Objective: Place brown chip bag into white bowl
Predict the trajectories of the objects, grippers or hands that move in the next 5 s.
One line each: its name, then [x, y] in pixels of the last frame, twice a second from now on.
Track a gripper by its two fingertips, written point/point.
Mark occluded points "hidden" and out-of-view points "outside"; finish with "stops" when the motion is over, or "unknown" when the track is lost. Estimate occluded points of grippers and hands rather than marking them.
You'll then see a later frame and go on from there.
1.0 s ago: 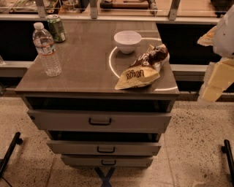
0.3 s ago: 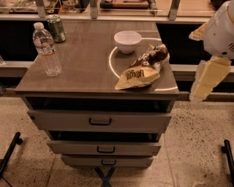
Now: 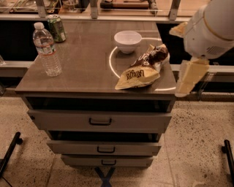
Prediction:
brown chip bag: [143, 68] [143, 68] [143, 68] [143, 68] [143, 68] [143, 68] [143, 68] [143, 68] [143, 68] [146, 67] [148, 54]
robot gripper: [170, 33]/[178, 95] [166, 26]/[178, 90] [162, 28]/[177, 89] [149, 31]/[173, 83] [140, 35]/[171, 81] [134, 41]/[167, 79] [133, 47]/[164, 77] [139, 52]/[160, 72] [146, 57]/[155, 66] [149, 52]/[157, 63] [152, 39]/[159, 49]

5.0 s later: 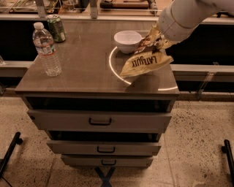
brown chip bag: [148, 54] [146, 34] [140, 17] [132, 13] [124, 15] [121, 17] [118, 20] [122, 25] [125, 30] stops
robot gripper: [152, 39]/[159, 49] [152, 20]/[159, 29] [147, 3]/[154, 14] [139, 1]/[146, 9] [131, 3]/[138, 12] [128, 5]/[135, 15] [125, 8]/[132, 18] [124, 5]/[135, 25] [122, 2]/[138, 33] [127, 0]/[147, 31] [138, 0]/[158, 28]

